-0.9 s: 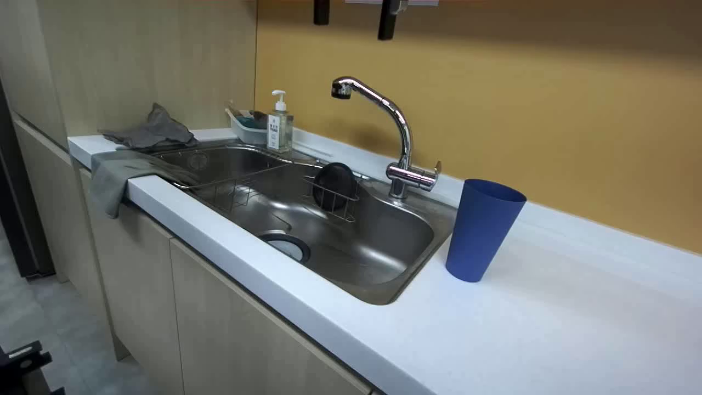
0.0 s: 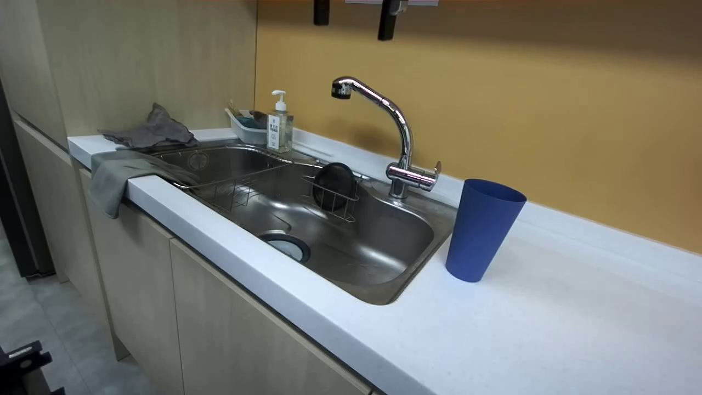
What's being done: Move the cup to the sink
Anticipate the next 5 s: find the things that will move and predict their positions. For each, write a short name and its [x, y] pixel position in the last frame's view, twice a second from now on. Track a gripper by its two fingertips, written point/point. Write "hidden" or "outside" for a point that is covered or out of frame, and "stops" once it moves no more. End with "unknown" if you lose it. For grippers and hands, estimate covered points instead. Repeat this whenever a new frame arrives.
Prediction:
blue plastic cup: [482, 229] [482, 229] [482, 229] [482, 229] [482, 229] [482, 229] [482, 229] [482, 229] [482, 229] [477, 227] [455, 216]
black robot gripper: [320, 24]/[385, 39] [359, 27]/[425, 39] [457, 39]/[542, 39] [486, 84]/[563, 93] [516, 128]/[584, 146] [505, 143]/[565, 163] [494, 158]/[547, 181] [488, 167]/[538, 192] [484, 184]/[527, 211] [478, 197]/[510, 224] [463, 195]/[483, 212]

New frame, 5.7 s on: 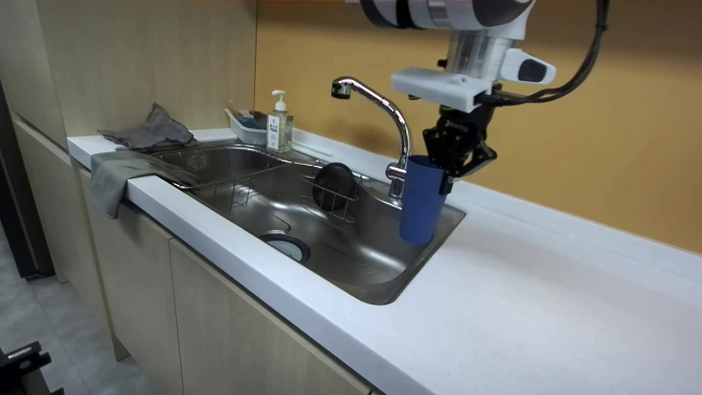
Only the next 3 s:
blue plastic cup: [423, 199] [393, 208] [383, 232] [368, 248] [359, 251] stops
black robot gripper: [440, 191]/[444, 194] [407, 202]/[412, 204] [396, 228]/[400, 231] [380, 243]/[384, 246] [371, 248]/[375, 250] [367, 247]/[376, 254] [363, 238]/[382, 255]

